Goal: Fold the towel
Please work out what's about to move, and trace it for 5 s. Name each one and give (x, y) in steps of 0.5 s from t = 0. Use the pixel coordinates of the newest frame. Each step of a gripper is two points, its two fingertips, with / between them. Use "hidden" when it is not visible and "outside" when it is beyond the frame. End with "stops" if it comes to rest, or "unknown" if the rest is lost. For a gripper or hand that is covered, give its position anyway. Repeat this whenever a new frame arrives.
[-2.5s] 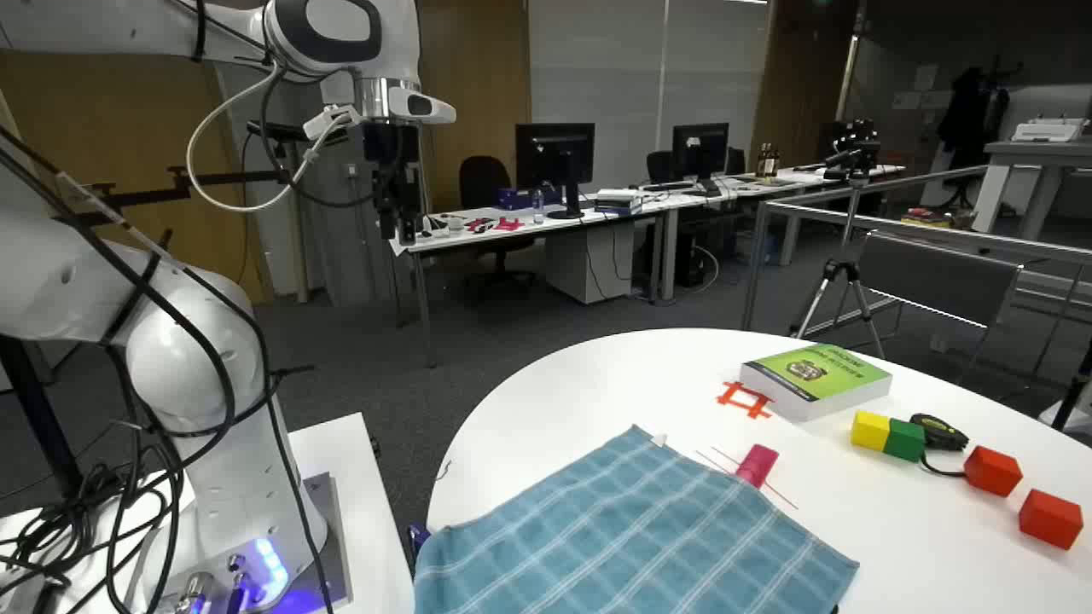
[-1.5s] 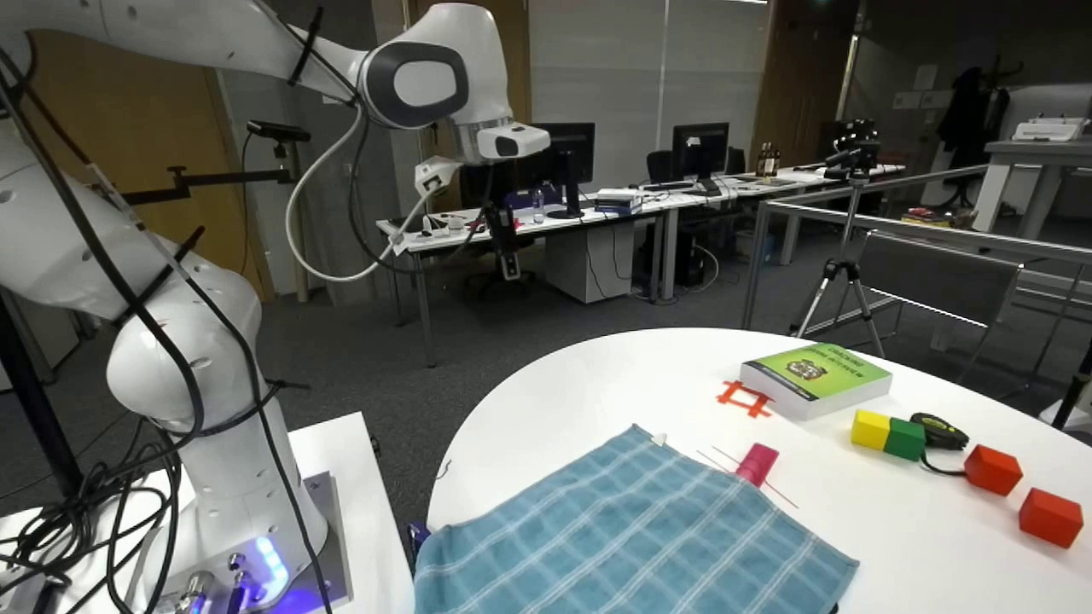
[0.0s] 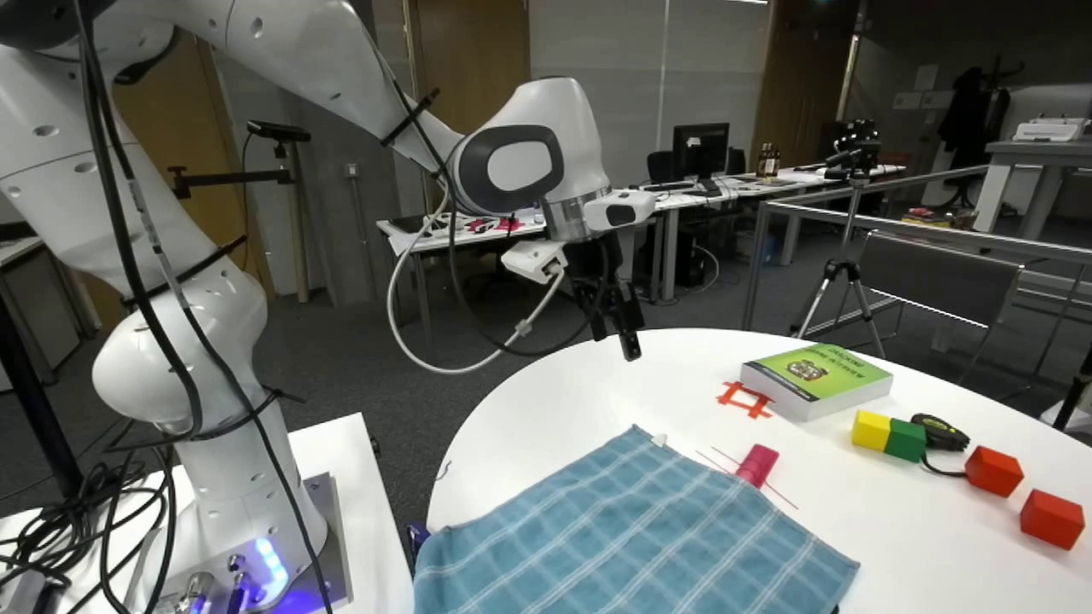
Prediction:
gripper: (637, 360)/(605, 342) (652, 475)/(621, 440) (625, 534)/(604, 486) (631, 533)/(612, 486) (621, 555)/(608, 505) (609, 561)/(604, 512) (612, 570)/(608, 520) (609, 592)/(607, 543) (616, 582)/(615, 559) (619, 574)/(618, 568) (638, 568)/(637, 563)

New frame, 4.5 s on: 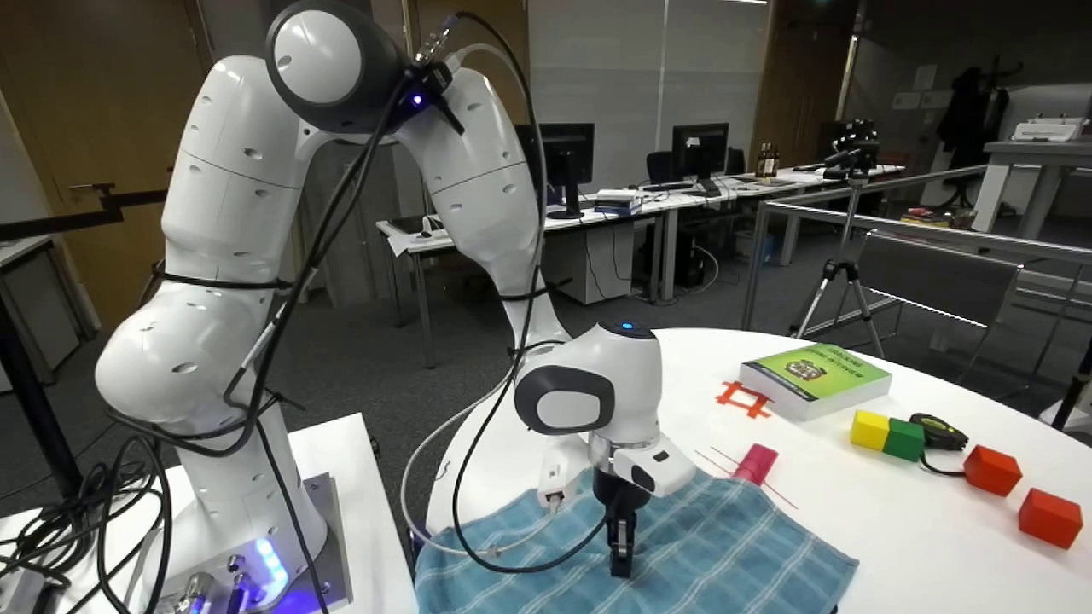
blue checked towel: (628, 549) (633, 554) (630, 539) (609, 481) (589, 444) (581, 454) (571, 488) (565, 521) (627, 541) (650, 558) (667, 574)
gripper: (619, 575)/(619, 569) (639, 564)/(638, 559) (634, 474)/(634, 470) (612, 358)/(612, 355) (601, 313)/(601, 311) (577, 340)/(576, 338) (567, 396)/(567, 393) (604, 431)/(602, 428) (666, 462)/(664, 458) (722, 495)/(718, 491) (687, 536)/(685, 531)

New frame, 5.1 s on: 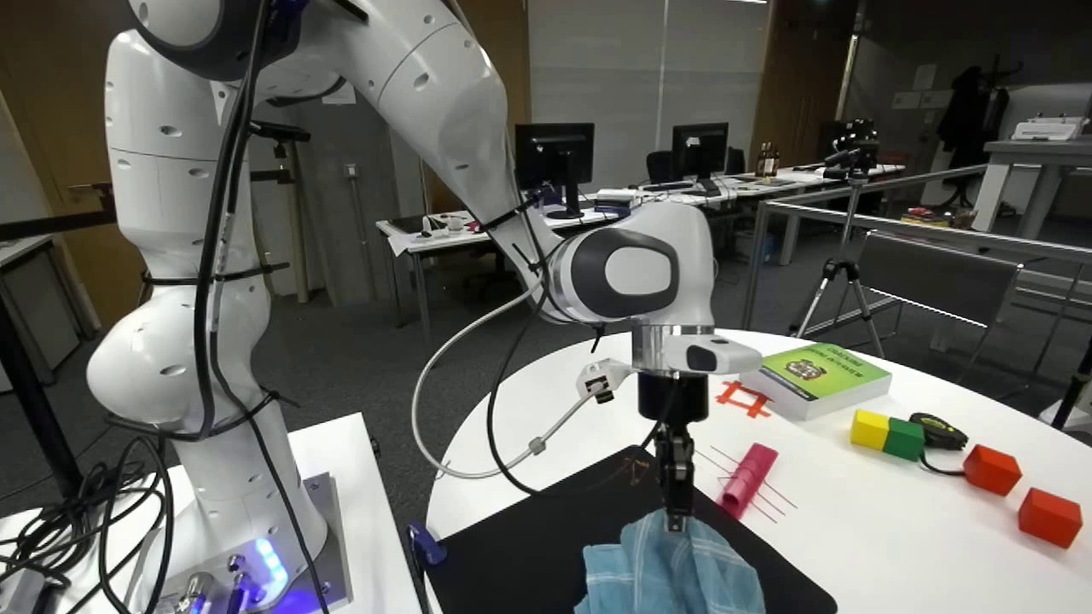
blue checked towel: (669, 576) (647, 572) (595, 561) (600, 565) (604, 570) stops
gripper: (676, 538)/(675, 534) (574, 527)/(575, 523) (525, 496)/(527, 492) (549, 495)/(549, 490) (595, 519)/(596, 514) (651, 551)/(651, 546) (643, 593)/(643, 587) (625, 605)/(625, 588) (625, 567)/(625, 523) (607, 506)/(608, 458) (579, 445)/(582, 403)

